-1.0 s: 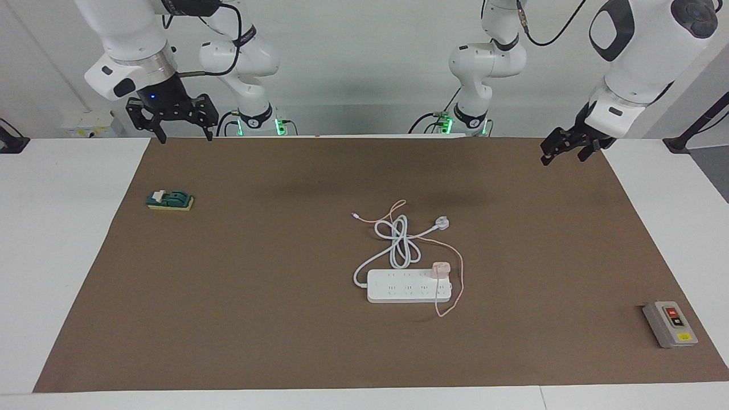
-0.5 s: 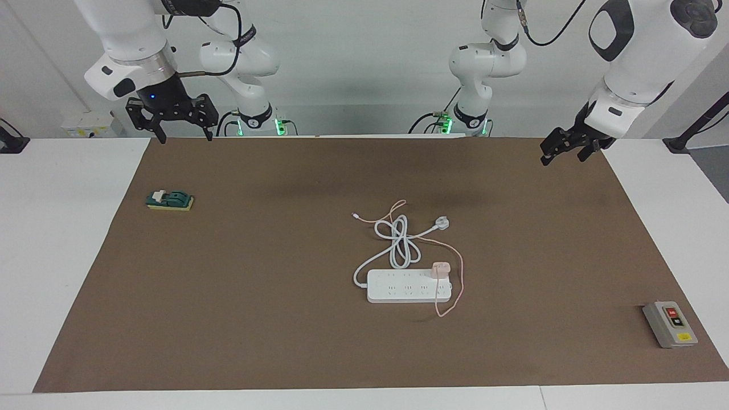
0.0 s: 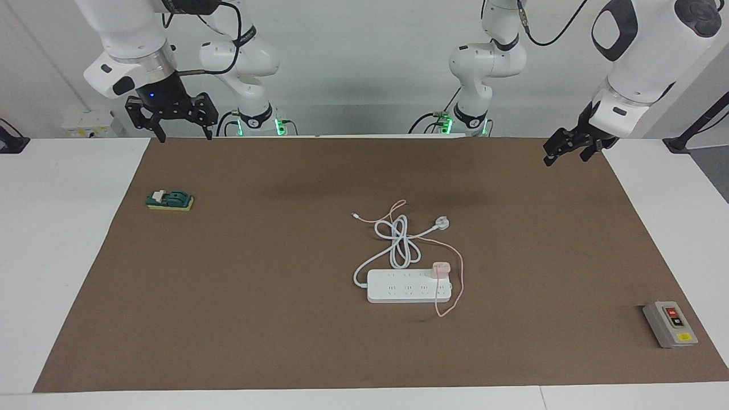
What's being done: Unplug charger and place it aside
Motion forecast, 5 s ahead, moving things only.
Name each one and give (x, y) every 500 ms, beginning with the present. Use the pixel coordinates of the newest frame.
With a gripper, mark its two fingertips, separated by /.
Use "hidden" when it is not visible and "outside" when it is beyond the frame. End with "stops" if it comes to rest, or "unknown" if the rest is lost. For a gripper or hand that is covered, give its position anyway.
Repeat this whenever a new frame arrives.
pink charger with cable: (441, 269) (441, 269) (441, 269) (441, 269) (441, 269) (441, 269) (441, 269) (441, 269) (445, 267) (523, 241) (565, 225)
robot's left gripper: (549, 163)/(583, 158) (538, 182)/(561, 165) (493, 233)/(499, 206) (460, 267)/(458, 237) (455, 286)/(450, 256) (445, 287)/(441, 259) (440, 278)/(439, 269) (440, 278)/(439, 269) (442, 276)/(441, 267) (515, 257)/(514, 247) (566, 230)/(570, 222)
robot's right gripper: (165, 139)/(208, 136) (188, 143)/(227, 143) (287, 188)/(310, 204) (351, 227)/(360, 255) (376, 258)/(380, 289) (384, 268)/(389, 299) (391, 267)/(398, 298) (389, 271)/(396, 300) (389, 271)/(396, 300) (389, 271)/(396, 300) (364, 259)/(373, 290)

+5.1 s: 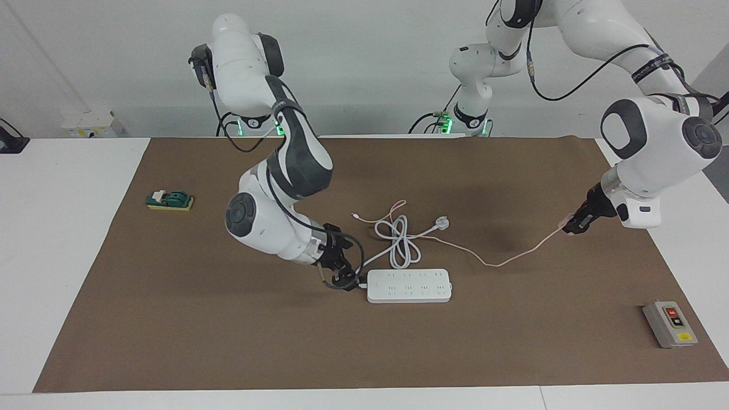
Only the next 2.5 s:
pink charger with cable: (571, 223) (574, 230) (551, 250) stops
robot's left gripper: (567, 229)/(572, 222) (568, 231)/(580, 223) (568, 215)/(597, 204) (556, 170)/(589, 162) (558, 162)/(594, 158) (552, 161)/(588, 158)
robot's right gripper: (349, 247)/(360, 279) (259, 197)/(289, 213) (156, 158)/(201, 156) (149, 125)/(192, 123) (150, 133)/(194, 132) (151, 132)/(195, 131)

